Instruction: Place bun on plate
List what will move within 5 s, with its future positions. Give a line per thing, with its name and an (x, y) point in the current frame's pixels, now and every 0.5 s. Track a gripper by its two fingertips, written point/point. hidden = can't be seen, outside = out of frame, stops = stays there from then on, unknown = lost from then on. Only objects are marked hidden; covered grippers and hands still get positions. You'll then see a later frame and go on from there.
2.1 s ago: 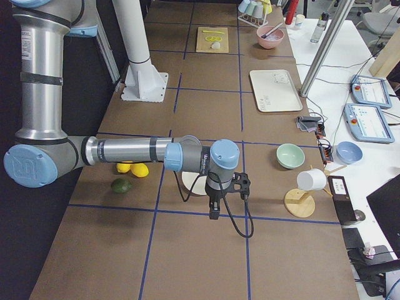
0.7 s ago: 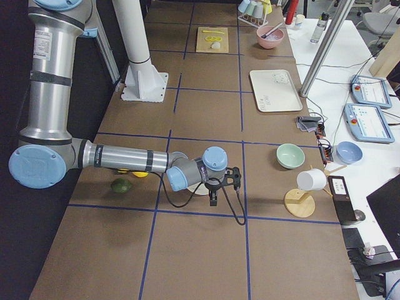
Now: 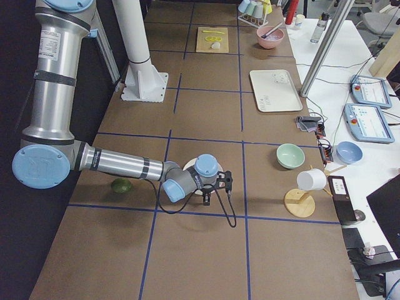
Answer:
round cream plate: (203, 176) (206, 170) (208, 164) (214, 144) (224, 109) (220, 90) (218, 85) stops
robot's right gripper: (207, 186)/(207, 201) (206, 192)/(206, 195) (208, 187)/(208, 188) (217, 158)/(217, 159) (224, 117)/(224, 117) (217, 96)/(217, 96) (212, 94)/(211, 95) (218, 92)/(215, 99) (233, 103)/(231, 114) (238, 144)/(243, 158) (222, 186)/(229, 206)

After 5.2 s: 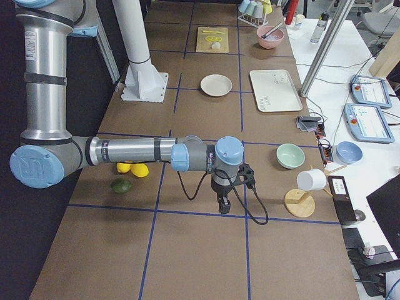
small white bun: (216, 45) (216, 45) (216, 45) (216, 45) (216, 45) (216, 46) (217, 47) (216, 55) (213, 71) (211, 86) (211, 86)
robot's left gripper: outside/(227, 2) (233, 3)/(229, 8) (227, 21)/(224, 26) (219, 36)/(218, 43) (216, 40)/(215, 47) (214, 44)/(213, 50) (214, 48)/(214, 50) (217, 54)/(217, 56) (214, 76)/(214, 78) (208, 86)/(209, 89) (207, 82)/(209, 90)

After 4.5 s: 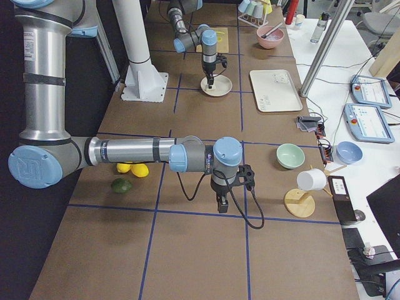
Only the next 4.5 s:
robot's left gripper: (208, 86)/(209, 89) (207, 82)/(209, 90) (211, 62)/(210, 69) (220, 32)/(216, 38) (223, 8)/(220, 12) outside/(218, 2) outside/(217, 2) stops

